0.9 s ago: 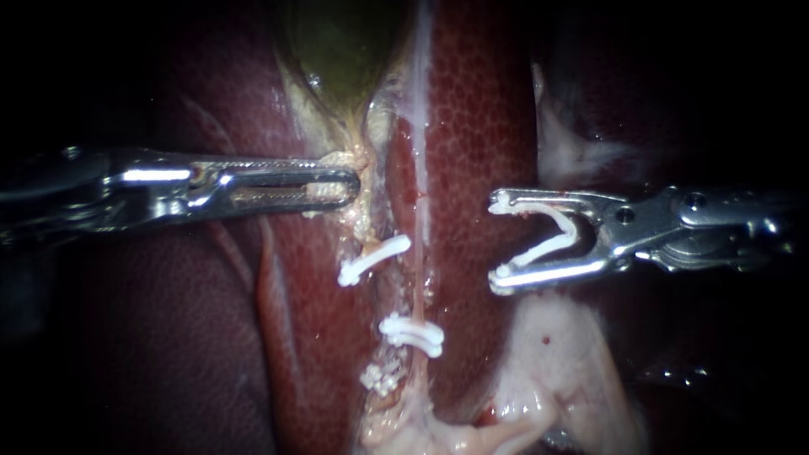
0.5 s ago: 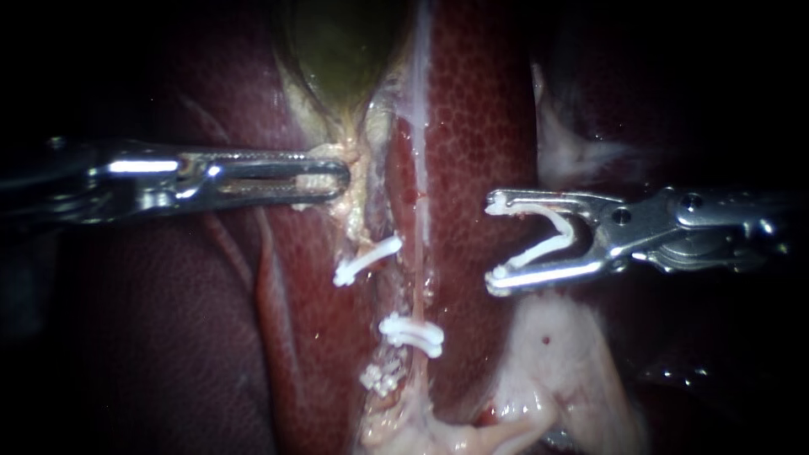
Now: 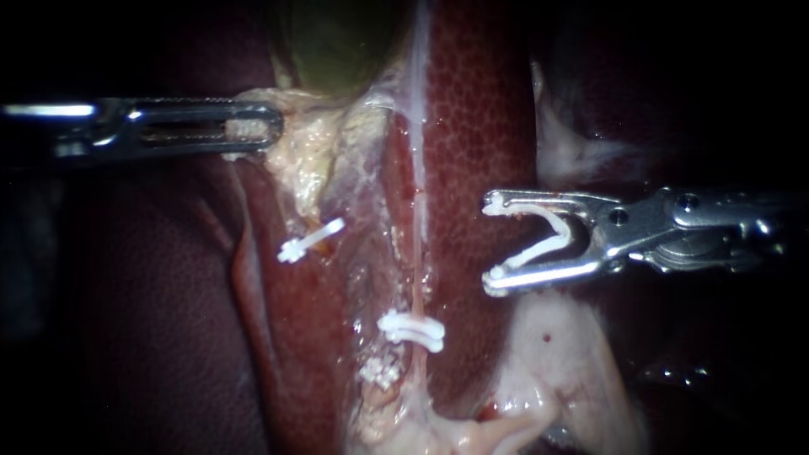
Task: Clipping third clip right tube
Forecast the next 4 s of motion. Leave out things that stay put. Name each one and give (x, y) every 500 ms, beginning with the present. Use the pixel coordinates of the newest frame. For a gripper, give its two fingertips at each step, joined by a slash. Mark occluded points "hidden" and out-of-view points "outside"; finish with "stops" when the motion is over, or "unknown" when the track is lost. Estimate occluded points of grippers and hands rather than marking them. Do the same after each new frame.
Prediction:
white surgical clip: (531, 235) (520, 244) (480, 266) (446, 279) (421, 287) (415, 287) (409, 287) stops
right gripper: (487, 200)/(487, 287) (475, 209)/(477, 294) (442, 234)/(439, 309) (412, 255)/(409, 322) (387, 265)/(382, 327) (380, 270)/(376, 320) (374, 274)/(371, 313) (369, 279)/(367, 306) (371, 283)/(369, 300)

